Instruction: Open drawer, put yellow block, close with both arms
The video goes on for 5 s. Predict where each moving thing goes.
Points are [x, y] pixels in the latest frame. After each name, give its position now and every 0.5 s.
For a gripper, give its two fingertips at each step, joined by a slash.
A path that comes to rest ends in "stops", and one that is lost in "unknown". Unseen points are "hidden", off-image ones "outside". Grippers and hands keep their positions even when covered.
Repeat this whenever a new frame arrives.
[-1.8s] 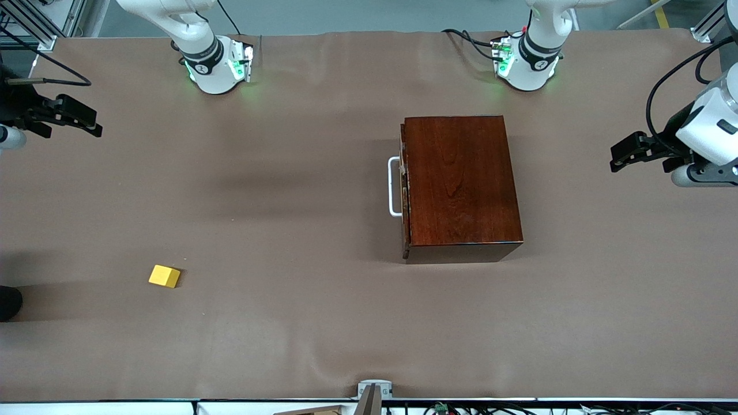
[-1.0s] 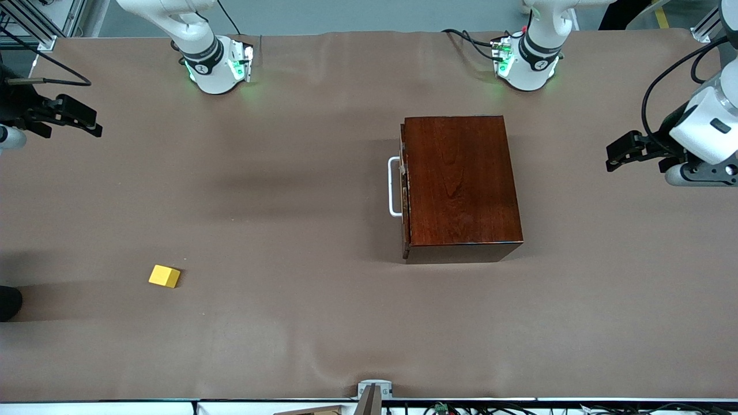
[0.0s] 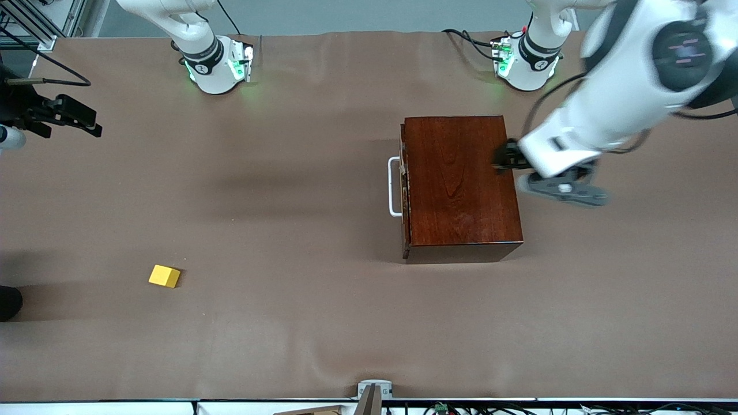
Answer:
yellow block: [165, 277] [165, 277] [165, 277] [165, 277] [165, 277] [165, 277] [165, 277] [155, 274] [138, 269] [132, 268] [150, 268]
wooden drawer with white handle: [452, 188] [452, 188] [452, 188] [452, 188] [452, 188] [452, 188] [452, 188] [449, 188] [445, 189] [434, 189] [427, 189]
robot's left gripper: [495, 172]/[539, 182] [384, 156]/[425, 158] [351, 148]/[388, 148] [360, 173]/[393, 171] [362, 182]/[395, 179] [363, 183]/[395, 181] [360, 183]/[391, 181] [360, 184]/[391, 182] [356, 186]/[387, 185] [340, 187]/[372, 188] [329, 186]/[362, 188]
robot's right gripper: [52, 134]/[99, 132] [59, 141]/[104, 140] [71, 158]/[114, 158] [100, 222]/[135, 230] [128, 253]/[158, 264] [139, 269]/[168, 279] [152, 272]/[177, 280] [151, 274]/[169, 277] [127, 265]/[147, 261] [114, 275]/[132, 258] [141, 280]/[150, 258]

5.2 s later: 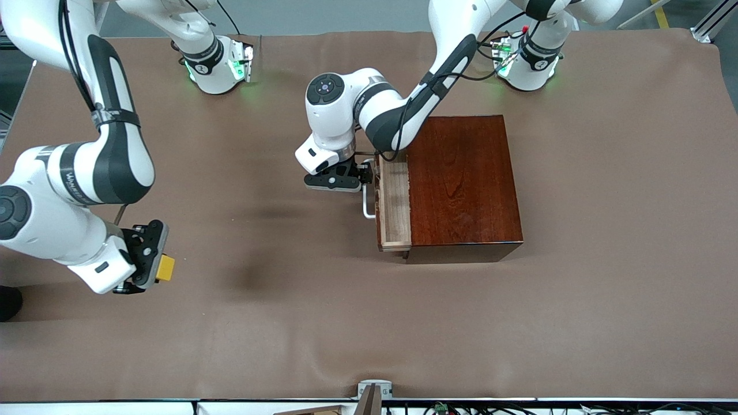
yellow block: [163, 267] [165, 264] [168, 262] [168, 260] [168, 259] [168, 259] [168, 259] [169, 258] [173, 256] [178, 255] [194, 252]
robot's left gripper: [327, 186]/[359, 188] [333, 186]/[365, 187] [335, 188]/[367, 190] [329, 189]/[361, 192] [333, 189]/[365, 191] [335, 189]/[367, 191] [333, 190]/[365, 192] [332, 190]/[364, 192] [331, 190]/[363, 192] [312, 184]/[345, 188] [317, 177]/[355, 179]
robot's right gripper: [155, 280]/[161, 257] [158, 276]/[163, 254] [161, 275]/[165, 252] [161, 272]/[165, 249] [161, 272]/[165, 249] [161, 272]/[165, 249] [162, 272]/[165, 249] [162, 271]/[165, 248] [160, 270]/[163, 247] [163, 269]/[165, 246] [189, 265]/[189, 242]

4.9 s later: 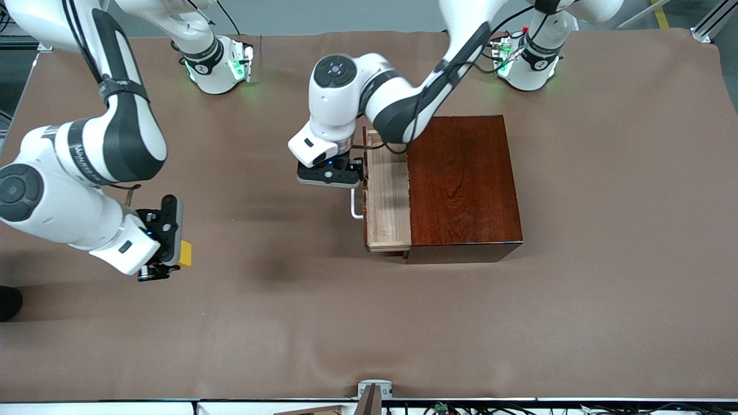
yellow block: [181, 254] [227, 247] [307, 221] [374, 199] [389, 194] stops
robot's left gripper: [312, 182]/[347, 185] [372, 163]/[416, 159] [548, 150]/[601, 150] [647, 173]/[700, 174] [638, 186]/[688, 190] [635, 189]/[685, 193] [627, 188]/[677, 193] [525, 168]/[570, 186] [393, 151]/[424, 180] [329, 155]/[349, 187] [333, 170]/[333, 202]
robot's right gripper: [177, 267]/[178, 244] [221, 256]/[221, 234] [310, 222]/[310, 201] [378, 203]/[379, 184] [386, 200]/[386, 181] [389, 203]/[389, 175] [341, 207]/[348, 171] [201, 238]/[229, 203] [67, 240]/[113, 213] [43, 216]/[89, 195] [53, 175]/[99, 164]

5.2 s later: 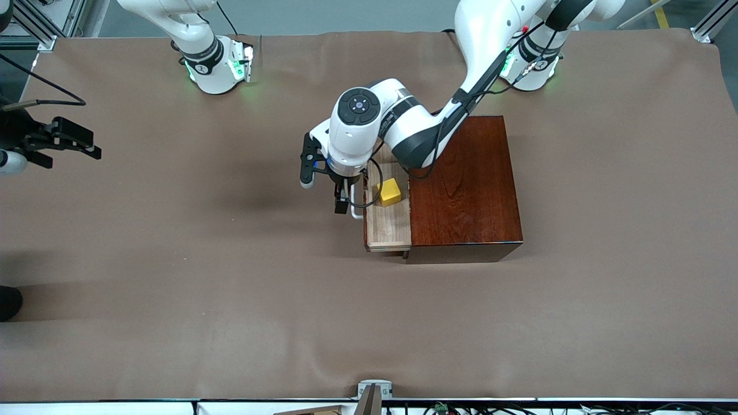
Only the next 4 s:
wooden drawer with white handle: [414, 189] [414, 189] [430, 189] [445, 188] [454, 188] stops
robot's left gripper: [340, 177]/[338, 208] [352, 174]/[350, 205] [365, 176]/[364, 208] [397, 182]/[397, 214] [403, 183]/[403, 215] [377, 178]/[386, 209] [432, 167]/[473, 187] [546, 163]/[596, 166] [604, 153]/[653, 150]
robot's right gripper: [54, 163]/[99, 154] [56, 152]/[100, 147] [59, 148]/[103, 143] [59, 147]/[103, 142] [59, 146]/[103, 142] [58, 146]/[102, 142] [59, 146]/[103, 141] [65, 145]/[109, 140] [62, 138]/[107, 132]

